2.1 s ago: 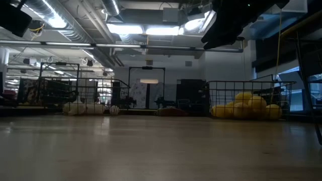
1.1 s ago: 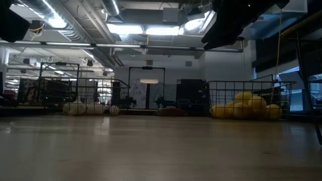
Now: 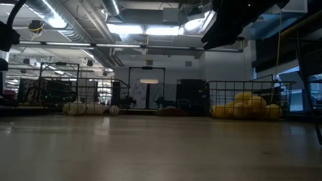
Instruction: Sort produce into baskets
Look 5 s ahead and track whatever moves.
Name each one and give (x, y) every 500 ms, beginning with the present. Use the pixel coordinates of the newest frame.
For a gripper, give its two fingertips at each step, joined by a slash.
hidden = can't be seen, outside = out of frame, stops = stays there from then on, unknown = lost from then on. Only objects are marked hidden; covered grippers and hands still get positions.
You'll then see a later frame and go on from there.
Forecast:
orange: hidden (12, 92) (87, 35) (129, 15) (150, 18) (151, 22) (155, 23) (178, 22) (212, 41) (225, 63) (239, 85)
robot's left gripper: outside (0, 106)/outside (97, 43)/(99, 26) (133, 19)/(138, 3) (152, 19)/(158, 2) (155, 22)/(161, 7) (148, 26)/(157, 7) (124, 41)/(131, 28) (126, 58)/(134, 49) (126, 59)/(134, 51) (127, 60)/(135, 52)
robot's right gripper: (202, 42)/(205, 49) (201, 40)/(203, 49) (181, 44)/(181, 56) (152, 21)/(150, 39) (143, 16)/(143, 35) (143, 16)/(143, 29) (143, 17)/(143, 32) (166, 20)/(168, 31) (205, 46)/(210, 51) (232, 74)/(239, 75) (234, 90)/(242, 91)

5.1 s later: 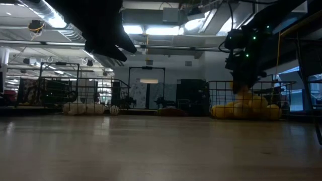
orange: (242, 89) (242, 93) (242, 96) (242, 100) stops
carrot: (172, 112) (172, 112) (172, 112) (172, 112) (172, 112) (172, 112) (172, 112) (172, 112) (172, 112) (172, 112) (176, 76)
lemon: (258, 104) (260, 109) stops
robot's left gripper: (127, 60)/(135, 52) (127, 60)/(135, 52) (127, 60)/(135, 52) (127, 59)/(135, 52) (142, 52)/(150, 46) (161, 69)/(168, 66) (161, 94)/(167, 97) (161, 106)/(167, 107) (161, 108)/(163, 110) (161, 113)/(163, 114) (165, 100)/(166, 100)
robot's right gripper: (235, 92)/(242, 93) (237, 99)/(244, 99) (238, 99)/(247, 98) (231, 79)/(239, 81) (204, 42)/(210, 50) (200, 44)/(204, 52) (208, 55)/(211, 62) stops

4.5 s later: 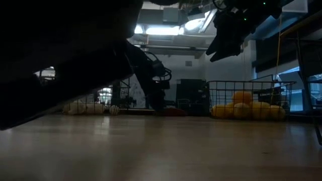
carrot: (172, 112) (176, 76) (180, 40) (184, 4) hidden hidden hidden hidden hidden hidden hidden
robot's left gripper: (161, 113)/(163, 114) (165, 100)/(166, 100) (168, 50)/(170, 49) (179, 15)/(180, 12) (183, 5)/(185, 0) outside outside outside (180, 5)/outside stops
robot's right gripper: (207, 54)/(211, 61) (207, 54)/(211, 62) (205, 48)/(208, 59) (201, 22)/(202, 36) (215, 5)/(214, 20) outside outside outside outside outside outside

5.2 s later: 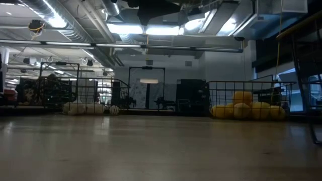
robot's left gripper: (180, 8)/outside (177, 2)/outside outside (120, 9)/(120, 9) (113, 13)/(113, 13) (107, 18)/(107, 18) (89, 33)/(89, 32) (84, 45)/(84, 45) stops
robot's right gripper: outside outside outside (254, 4)/(254, 4) (263, 16)/(262, 17) (263, 26)/(263, 26) (256, 39)/(256, 39) (256, 42)/(256, 42) (256, 43)/(256, 43) (258, 47)/(257, 47) (258, 47)/(257, 47)

